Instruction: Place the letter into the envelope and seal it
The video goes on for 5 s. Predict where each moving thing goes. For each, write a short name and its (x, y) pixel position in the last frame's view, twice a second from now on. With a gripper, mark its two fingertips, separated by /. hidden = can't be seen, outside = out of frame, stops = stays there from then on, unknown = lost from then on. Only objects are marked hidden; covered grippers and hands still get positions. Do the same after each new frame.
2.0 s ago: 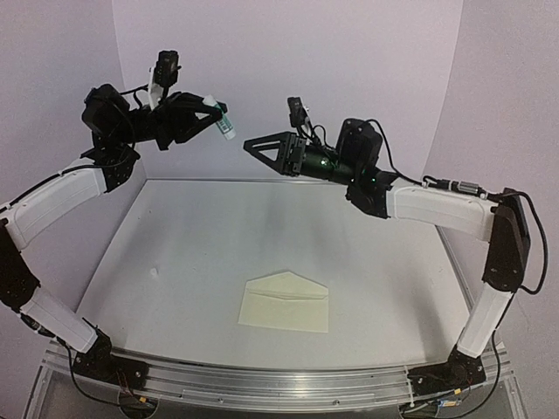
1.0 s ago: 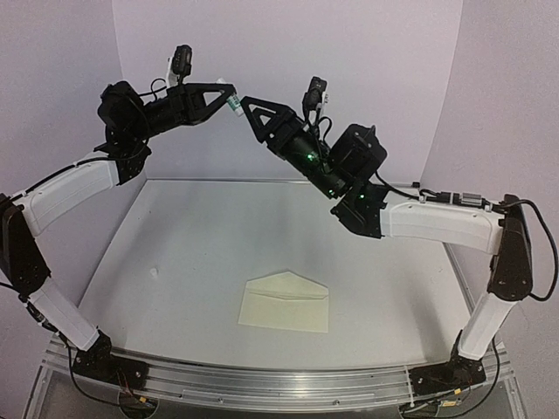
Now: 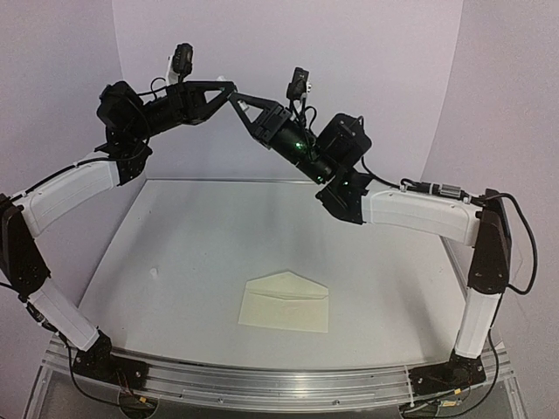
green and white glue stick: (232, 93) (267, 132) (270, 205) (272, 281) (280, 289) (273, 284) (276, 286) (280, 288) (286, 290) (287, 294) (295, 296)
cream envelope: (285, 305) (285, 305) (285, 305) (285, 305) (285, 305) (285, 305) (285, 305) (287, 306) (294, 311) (292, 315) (292, 316)
robot's left gripper: (235, 88)/(233, 87) (225, 118)/(223, 119) (223, 254)/(211, 281) (235, 314)/(208, 336) (248, 303)/(222, 324) (247, 311)/(222, 331) (246, 312)/(222, 332) (246, 313)/(222, 332) (251, 304)/(231, 324) (252, 290)/(249, 306) (266, 283)/(263, 302)
robot's right gripper: (235, 97)/(236, 99) (263, 133)/(267, 136) (276, 237)/(282, 237) (270, 285)/(276, 285) (276, 292)/(282, 292) (268, 285)/(274, 284) (276, 295)/(282, 294) (276, 291)/(282, 290) (281, 296)/(286, 294) (286, 293)/(292, 292) (292, 301)/(298, 300)

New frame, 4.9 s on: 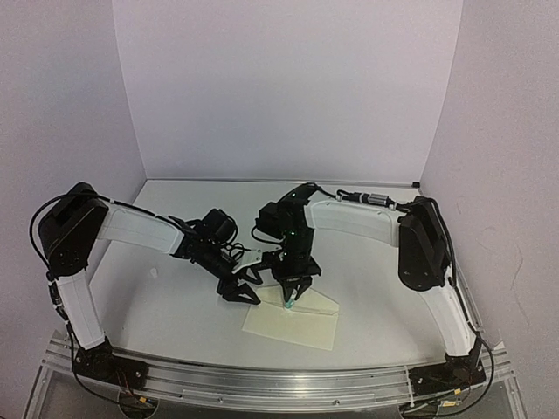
green and white glue stick: (293, 297) (303, 295) (314, 294) (321, 292) (316, 291) hidden hidden hidden hidden hidden hidden
robot's left gripper: (261, 284)/(259, 302) (275, 285)/(271, 300) (280, 282)/(277, 298) (272, 285)/(268, 304) stops
robot's right gripper: (288, 300)/(294, 299) (302, 302)/(308, 301) (313, 301)/(319, 300) (316, 294)/(322, 293) (305, 304)/(311, 302) (306, 293)/(306, 286) (305, 310)/(301, 306) (299, 303)/(294, 298) (305, 308)/(301, 304) (304, 310)/(300, 306) (294, 307)/(289, 303)

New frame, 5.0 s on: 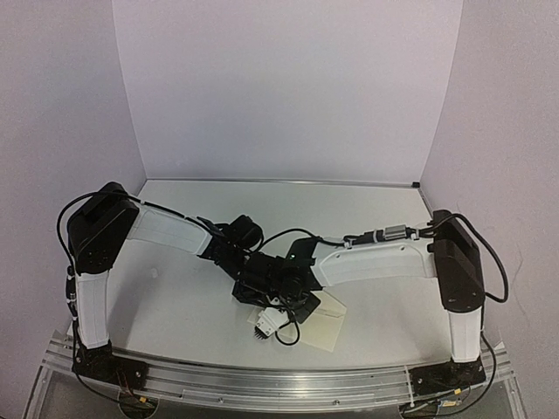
robot's right gripper: (294, 307)/(289, 303) (306, 317)/(301, 313) (288, 306)/(284, 302) (308, 314)/(303, 310) (299, 310)/(295, 306) (301, 312)/(297, 307) (307, 318)/(302, 314) (296, 311)/(291, 307) (311, 324)/(307, 319) (298, 310)/(293, 305) (302, 294)/(301, 287)

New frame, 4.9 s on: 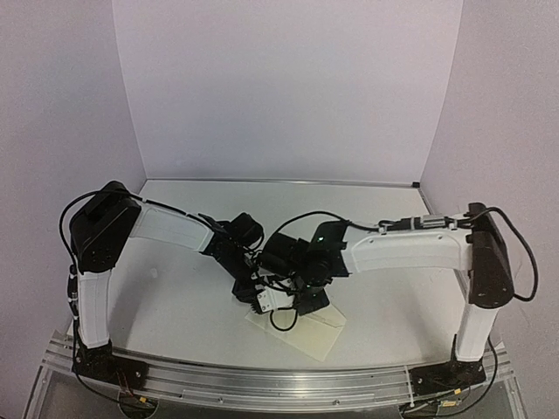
green and white glue stick: hidden (317, 265) (291, 208) (280, 194) (276, 195) (273, 197) (236, 230) (170, 285) (162, 294) (166, 296) (168, 297)
robot's left gripper: (271, 288)/(267, 306) (265, 271)/(261, 288) (269, 173)/(260, 218) (275, 186)/(268, 215) (272, 188)/(268, 206) (270, 193)/(269, 198) (248, 211)/(247, 217) (171, 275)/(170, 279) (161, 294)/(160, 297) (166, 294)/(166, 298) (169, 292)/(168, 304)
robot's right gripper: (299, 301)/(297, 295) (320, 270)/(322, 264) (294, 212)/(297, 211) (279, 198)/(280, 197) (276, 198)/(277, 197) (275, 198)/(276, 198) (276, 206)/(296, 208) (296, 229)/(325, 232) stops

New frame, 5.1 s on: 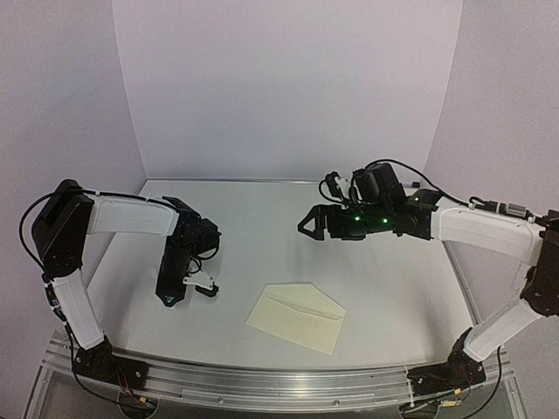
cream envelope: (297, 317) (297, 317) (297, 317) (297, 317) (294, 319) (298, 320) (301, 321) (300, 315) (296, 303) (295, 300) (296, 298)
robot's left gripper: (170, 293)/(168, 306) (185, 279)/(183, 296) (243, 274)/(232, 299) (269, 307)/(257, 326) (266, 314)/(256, 330) (271, 312)/(262, 327) (276, 308)/(268, 323) (273, 307)/(266, 322) (277, 288)/(271, 305) (280, 285)/(264, 309) (282, 280)/(271, 303)
robot's right gripper: (299, 228)/(328, 230) (300, 228)/(329, 231) (301, 257)/(327, 264) (300, 276)/(324, 285) (296, 281)/(314, 290) (288, 282)/(299, 290) (293, 304)/(297, 306) (299, 308)/(299, 308) (292, 290)/(292, 290) (292, 287)/(292, 287) (294, 286)/(294, 286)

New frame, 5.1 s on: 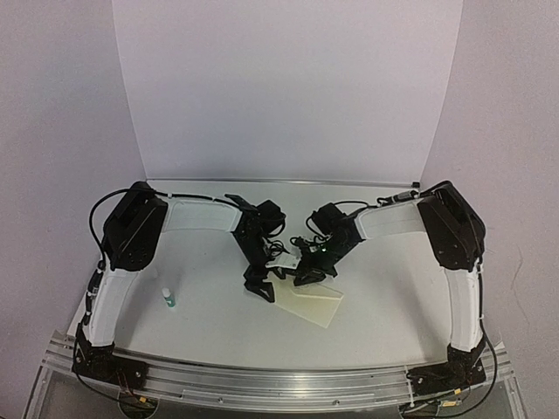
cream envelope: (296, 298) (296, 297) (296, 297) (296, 298) (296, 299) (296, 300) (297, 300) (297, 300) (296, 297) (295, 292) (292, 284)
robot's left gripper: (283, 280)/(272, 302) (283, 284)/(277, 304) (280, 284)/(275, 304) (281, 283)/(281, 302) (283, 283)/(283, 302) (284, 283)/(284, 302) (284, 281)/(284, 300) (283, 282)/(284, 300) (282, 280)/(283, 298) (270, 279)/(274, 295) (270, 270)/(274, 287)
robot's right gripper: (296, 284)/(296, 284) (305, 279)/(305, 279) (292, 283)/(292, 283) (298, 296)/(298, 296) (304, 293)/(305, 294) (300, 291)/(300, 291) (295, 292)/(295, 292) (294, 295)/(294, 295) (319, 298)/(320, 299) (312, 271)/(313, 271) (319, 273)/(320, 274)

